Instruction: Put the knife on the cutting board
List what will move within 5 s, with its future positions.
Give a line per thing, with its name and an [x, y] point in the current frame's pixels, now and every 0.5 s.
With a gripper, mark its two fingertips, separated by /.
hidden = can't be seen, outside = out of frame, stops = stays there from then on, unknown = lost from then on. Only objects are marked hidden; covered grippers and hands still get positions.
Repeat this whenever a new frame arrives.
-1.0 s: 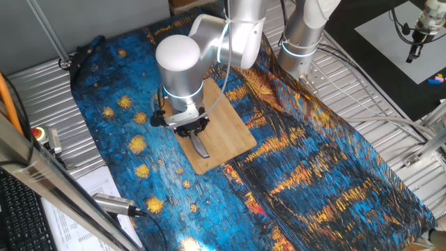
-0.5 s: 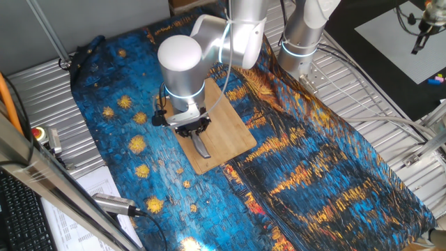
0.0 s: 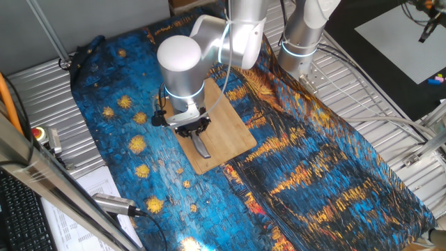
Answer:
gripper: [197, 135]/[191, 137] [197, 135]/[191, 137] [199, 134]/[190, 137] [195, 133]/[185, 136] [178, 128]/[167, 131] [162, 124]/[157, 125] [159, 124]/[159, 124] [160, 123]/[160, 123] [155, 113]/[155, 113] [149, 98]/[149, 98] [148, 97]/[148, 97]

